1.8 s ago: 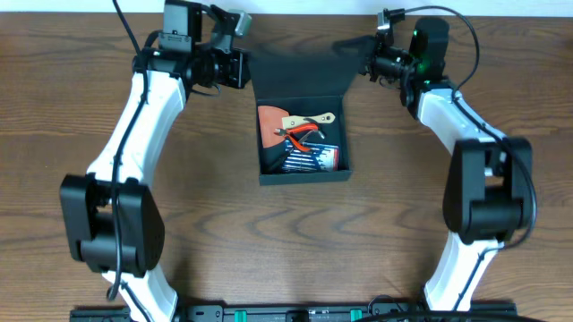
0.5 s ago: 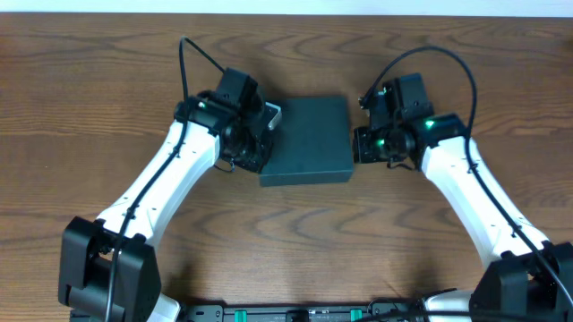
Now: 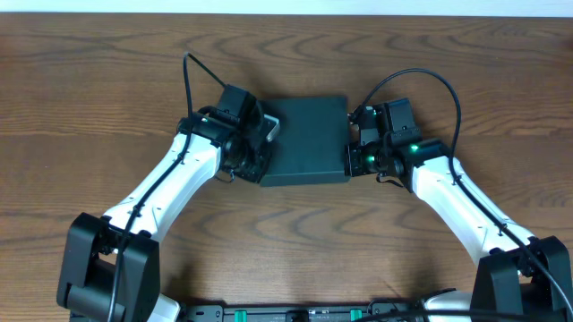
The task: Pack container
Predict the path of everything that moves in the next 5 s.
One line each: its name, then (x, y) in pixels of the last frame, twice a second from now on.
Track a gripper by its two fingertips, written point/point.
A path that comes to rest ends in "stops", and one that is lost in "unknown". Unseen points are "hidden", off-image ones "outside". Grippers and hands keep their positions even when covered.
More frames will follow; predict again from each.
left gripper: (263, 168)/(261, 174) (118, 134)/(179, 141) (46, 177)/(124, 178) (44, 202)/(125, 200) (50, 205)/(132, 202) stops
right gripper: (347, 165)/(347, 157) (412, 124)/(431, 101) (477, 176)/(538, 172) (483, 222)/(559, 224) (474, 224)/(555, 225) (481, 218)/(561, 220) (433, 194)/(497, 198) (411, 198)/(464, 201) (403, 201)/(453, 204) stops

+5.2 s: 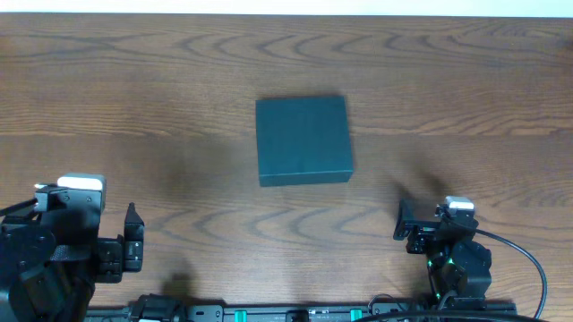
left gripper: (50, 205)/(132, 202) (45, 194)/(130, 192) (69, 186)/(143, 178) (94, 190)/(157, 180) (111, 197)/(168, 186) (121, 196)/(176, 188) (124, 196)/(177, 190) (129, 198)/(180, 193) (133, 202)/(183, 198) stops

